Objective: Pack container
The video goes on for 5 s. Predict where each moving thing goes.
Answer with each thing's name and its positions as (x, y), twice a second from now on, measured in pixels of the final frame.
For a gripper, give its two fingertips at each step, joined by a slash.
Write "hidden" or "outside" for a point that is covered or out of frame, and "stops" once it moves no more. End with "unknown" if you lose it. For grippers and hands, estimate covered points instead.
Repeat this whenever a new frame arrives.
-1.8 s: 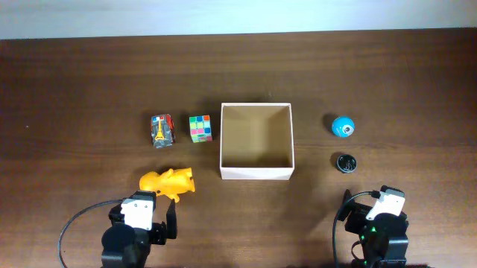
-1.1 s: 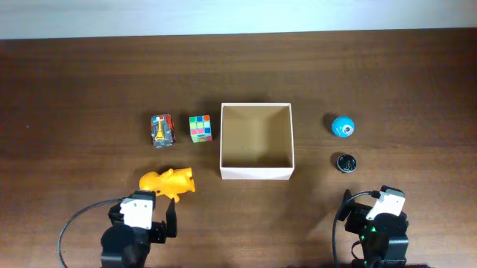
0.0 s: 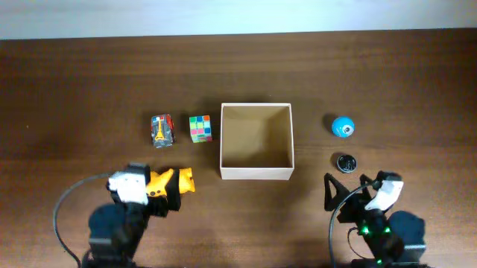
red and grey toy truck: (162, 130) (162, 130) (162, 130) (162, 130) (162, 129) (161, 122) (170, 112) (221, 106) (237, 124) (258, 140) (264, 144)
robot's left gripper: (137, 165)/(176, 169) (119, 121)/(159, 120) (136, 126)/(169, 125) (149, 137)/(181, 139) (155, 148)/(177, 145) (155, 144)/(175, 142) (156, 126)/(177, 124) (209, 113)/(232, 117) (225, 134)/(247, 137) (223, 137)/(250, 138) (215, 129)/(248, 132)
robot's right gripper: (327, 174)/(358, 176) (339, 134)/(377, 141) (346, 137)/(380, 151) (350, 143)/(383, 160) stops

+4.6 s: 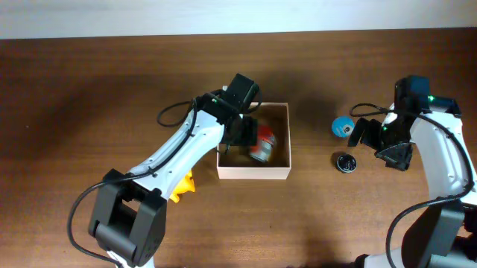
multicoloured puzzle cube: hidden hidden (200, 129) (200, 129) (200, 129) (198, 123) hidden (239, 125) stops
robot's left gripper: (223, 136)/(250, 137) (206, 126)/(243, 129) (157, 126)/(195, 123) (180, 123)/(211, 119) (191, 133)/(212, 130) (191, 127)/(209, 125) (221, 114)/(242, 116) (225, 118)/(252, 120) (183, 120)/(215, 122) (146, 155)/(180, 154) (170, 191)/(194, 188)

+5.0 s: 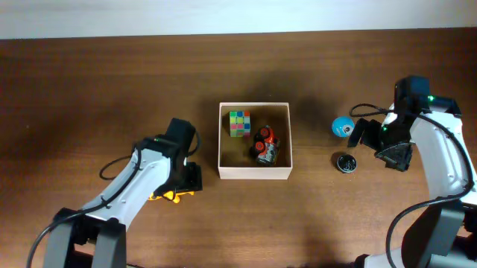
yellow rubber animal toy: (168, 184) (170, 175) (181, 132) hidden (260, 141) (262, 138) (261, 140) (254, 149) (247, 158) (248, 159) (250, 160)
robot's left gripper: (170, 191)/(194, 188) (177, 187)/(181, 187) (209, 118)/(214, 119) (256, 142)/(264, 143) (248, 124)/(273, 129) (250, 102)/(274, 108) (253, 110)/(272, 118) (239, 136)/(258, 143) (241, 126)/(263, 133) (254, 145)/(275, 153) (279, 152)/(297, 159)

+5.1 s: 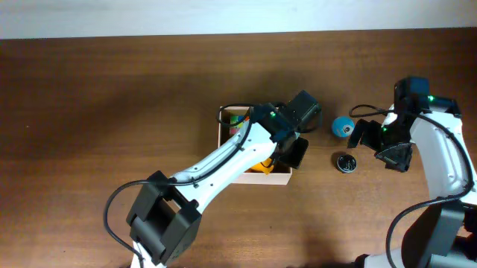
robot's left gripper: (279, 152)/(297, 159) (265, 145)/(286, 154) (265, 157)/(272, 159) (268, 159)/(273, 161) (271, 162)/(275, 164) (265, 136)/(293, 146) (254, 137)/(281, 146) (255, 158)/(275, 164) (252, 140)/(275, 145) (195, 94)/(231, 95) (98, 110)/(138, 96)
robot's right gripper: (350, 146)/(383, 164) (350, 146)/(382, 164) (350, 146)/(382, 164) (350, 145)/(382, 163) (350, 145)/(383, 164) (350, 146)/(383, 164) (350, 145)/(383, 163) (350, 144)/(383, 162) (350, 144)/(383, 162) (352, 127)/(384, 142) (342, 122)/(376, 129)

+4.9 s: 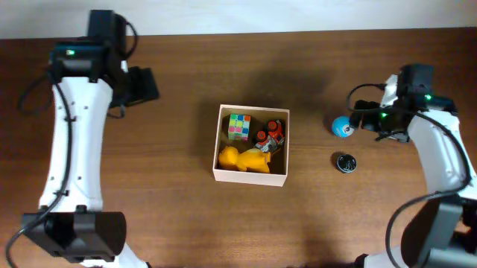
blue ball: (343, 127) (343, 127) (341, 127) (313, 121) (274, 124) (228, 158) stops
robot's left gripper: (107, 108)/(148, 96) (87, 113)/(127, 97) stops
robot's right gripper: (349, 120)/(383, 130) (334, 127)/(365, 132) (330, 123)/(350, 126) (332, 122)/(342, 125) (258, 120)/(268, 119) (227, 146)/(252, 139) (324, 103)/(356, 113) (333, 142)/(359, 155) (333, 159)/(356, 172) (335, 156)/(356, 169) (338, 157)/(355, 167)

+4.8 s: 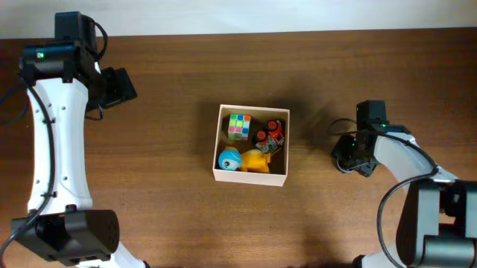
small black round cap: (346, 163) (346, 162) (346, 154) hidden hidden hidden (276, 140) stops
robot's right gripper: (337, 155)/(356, 167) (338, 156)/(355, 166) (341, 146)/(355, 155) (297, 120)/(311, 121) (259, 131)/(286, 123) (267, 121)/(299, 111) (291, 113)/(335, 98) (378, 139)/(437, 139) (365, 163)/(411, 170) (348, 178)/(388, 183) (342, 184)/(380, 189)

